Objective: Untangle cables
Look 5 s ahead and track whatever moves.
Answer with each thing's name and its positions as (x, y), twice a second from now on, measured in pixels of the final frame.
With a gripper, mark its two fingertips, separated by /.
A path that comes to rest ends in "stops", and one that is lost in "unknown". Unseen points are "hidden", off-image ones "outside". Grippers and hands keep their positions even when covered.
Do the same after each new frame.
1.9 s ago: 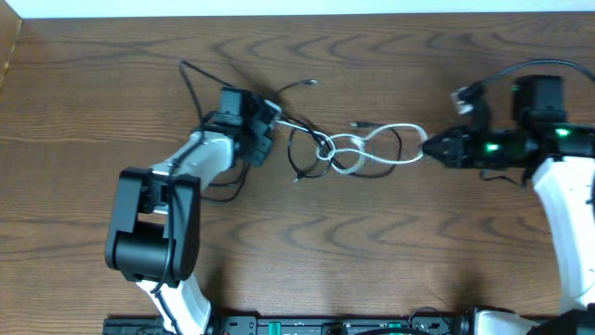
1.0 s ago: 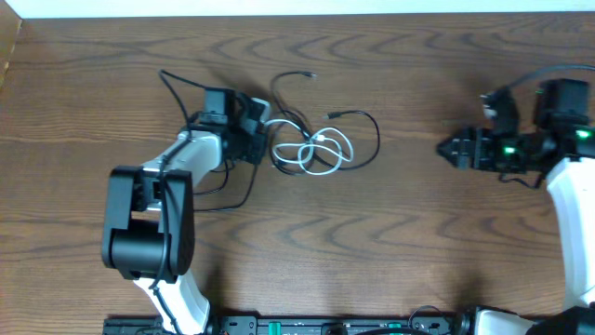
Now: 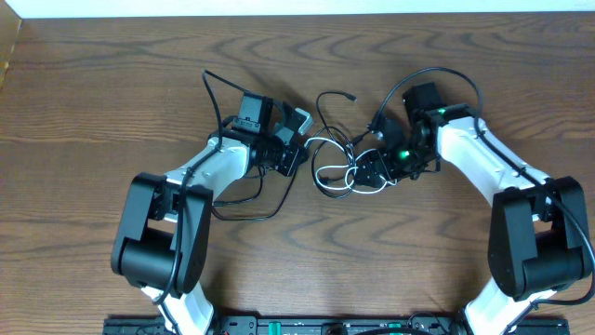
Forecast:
white cable: (349, 168) (348, 171) (344, 161) (370, 174) (389, 174) (409, 175) (423, 186) (431, 186) (403, 177) (366, 165) (349, 160)
black cable: (351, 165) (351, 164) (346, 164) (323, 164) (301, 160) (279, 155) (274, 155) (270, 159) (277, 157) (286, 155) (298, 156)
black cable: (281, 167) (280, 166) (274, 167) (249, 163) (223, 160) (197, 156) (191, 156) (185, 159) (198, 163) (216, 168) (230, 171)
left gripper: (299, 149)/(297, 154) (298, 148)/(297, 153) (288, 142)/(286, 147) (255, 141)/(253, 146) (216, 141)/(215, 146) (177, 140)/(178, 146) (167, 139)/(168, 144) (158, 141)/(160, 147) (180, 141)/(181, 147) (209, 141)/(210, 147) (234, 141)/(234, 147)
right gripper: (355, 169)/(358, 180) (348, 172)/(350, 177) (374, 165)/(375, 169) (428, 173)/(429, 178) (477, 177)/(478, 182) (526, 181)/(526, 186) (563, 190)/(564, 195) (573, 187)/(574, 192) (505, 169)/(507, 175) (419, 147)/(422, 154) (365, 153)/(370, 166)

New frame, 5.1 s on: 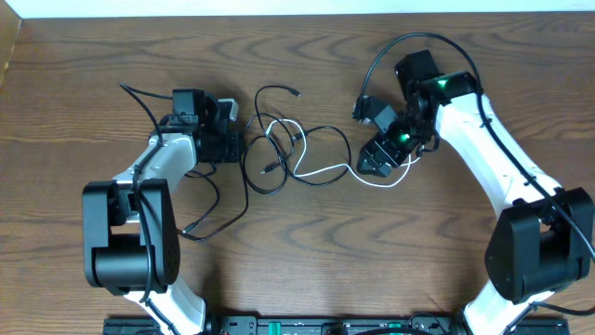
white cable: (348, 160) (350, 159) (353, 161) (380, 154) (440, 145) (525, 164) (553, 195) hidden (593, 243) (590, 254) (591, 253)
black cable: (300, 156) (300, 156) (300, 156) (300, 156) (302, 158) (308, 161) (322, 165) (329, 167) stops
black cable: (232, 171) (232, 171) (232, 171) (232, 171) (234, 171) (238, 172) (252, 174) (258, 175) stops
left gripper: (238, 141)/(238, 147) (238, 141)/(238, 147) (238, 141)/(238, 147) (238, 141)/(238, 147) (243, 142)/(243, 148) (253, 145)/(252, 151) (274, 150)/(273, 156) (284, 152)/(282, 157) (287, 152)/(285, 158) (289, 153)/(287, 159) (293, 154)/(291, 159)
right gripper: (359, 158)/(364, 172) (340, 161)/(344, 176) (328, 162)/(333, 173) (361, 137)/(364, 142) (448, 114)/(451, 120) (578, 125)/(580, 130) outside outside outside outside outside

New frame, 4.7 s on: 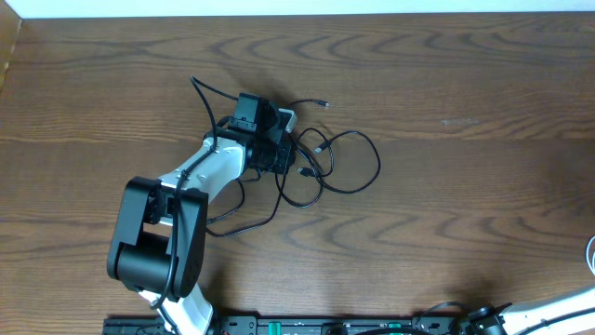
black cable: (329, 167) (331, 168) (334, 169) (336, 170) (337, 170) (337, 170) (340, 170) (344, 169) (349, 169) (364, 172) (385, 178)
black cable: (261, 175) (263, 176) (265, 177) (267, 178) (269, 179) (269, 179) (271, 177) (275, 175) (279, 173) (296, 166) (322, 155)
left gripper: (290, 154)/(288, 159) (295, 154)/(294, 159) (301, 155)/(299, 160) (306, 152)/(304, 157) (295, 135)/(298, 147) (272, 130)/(273, 155) (261, 133)/(259, 162) (259, 135)/(257, 163) (257, 136)/(255, 164) (272, 141)/(270, 167) (298, 149)/(298, 172)
right gripper: outside outside outside (554, 96)/(557, 102) (431, 100)/(434, 106) (352, 127)/(355, 138) (328, 139)/(331, 151) (330, 138)/(333, 147) (332, 136)/(336, 142) (346, 130)/(350, 134) (369, 120)/(372, 124)

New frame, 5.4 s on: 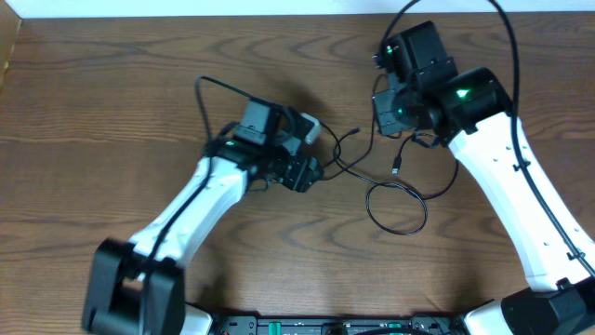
black cable: (402, 183) (403, 183) (403, 183) (405, 183) (404, 181) (403, 180) (402, 180) (401, 180) (401, 180) (395, 172) (399, 155)
black cable: (342, 147) (355, 148) (367, 149) (365, 151) (364, 150) (364, 150) (362, 151) (360, 151) stops
left gripper: (320, 154)/(320, 175) (340, 162)/(340, 183) (361, 170)/(360, 192) (363, 172)/(361, 180) (357, 172)/(354, 177) (343, 167)/(340, 172) (327, 160)/(324, 164) (321, 157)/(318, 162) stops
right gripper: (387, 112)/(390, 116) (403, 109)/(406, 114) (420, 107)/(422, 113) (417, 105)/(419, 110) (416, 110)/(418, 123) (414, 131)/(415, 150) (403, 160)/(405, 180) (392, 171)/(395, 189) (397, 177)/(399, 188) (397, 177)/(398, 181) (397, 157)/(399, 161)

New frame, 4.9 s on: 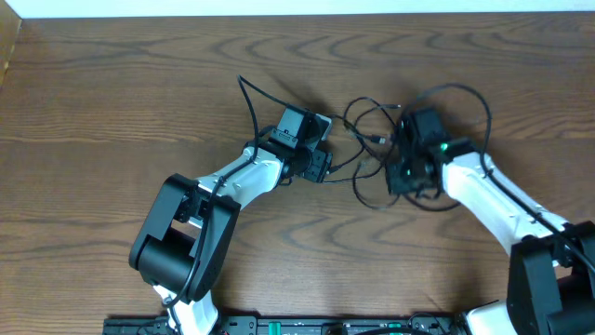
black cable: (398, 165) (415, 121) (448, 86) (443, 116) (409, 169) (409, 169) (409, 169) (409, 169) (400, 163) (394, 156) (405, 147)
left gripper: (320, 160)/(317, 165) (320, 161)/(317, 166) (320, 161)/(317, 166) (320, 161)/(317, 166) (320, 161)/(317, 166) (320, 161)/(317, 166) (320, 161)/(317, 166) (321, 161)/(318, 166) (321, 161)/(318, 167) (324, 160)/(321, 168) (338, 156)/(335, 168)
right gripper: (395, 168)/(397, 173) (419, 122)/(420, 127) (464, 95)/(465, 100) (460, 101)/(461, 110) (435, 95)/(438, 117) (416, 117)/(417, 140) (413, 153)/(409, 173) (416, 169)/(413, 177) (411, 151)/(410, 157) (411, 134)/(410, 140) (427, 125)/(426, 131)

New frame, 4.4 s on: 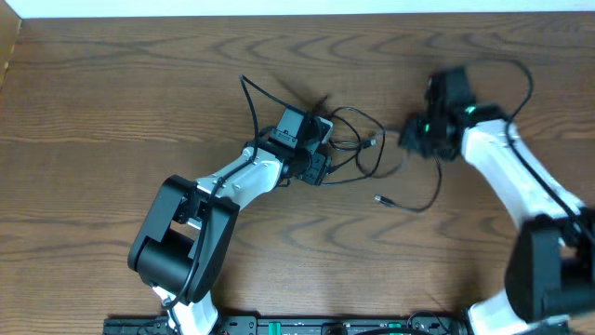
black cable: (392, 158) (403, 149) (414, 140) (422, 137) (425, 141) (423, 143) (421, 142) (419, 138) (409, 134) (391, 133) (390, 132)
left gripper: (322, 161)/(318, 167) (335, 157)/(332, 168) (349, 152)/(347, 168) (365, 145)/(366, 164) (385, 134)/(391, 154) (393, 126)/(401, 146) (404, 131)/(409, 145) (401, 131)/(401, 136) (383, 121)/(382, 125) (372, 113)/(372, 117) (373, 110)/(373, 114)
right gripper: (408, 136)/(407, 141) (423, 127)/(423, 132) (439, 118)/(439, 124) (448, 112)/(448, 118) (446, 112)/(446, 117) (440, 113)/(440, 119) (437, 114)/(437, 119) (445, 113)/(445, 125) (470, 112)/(468, 135) (472, 115)/(468, 139) (448, 119)/(445, 142)

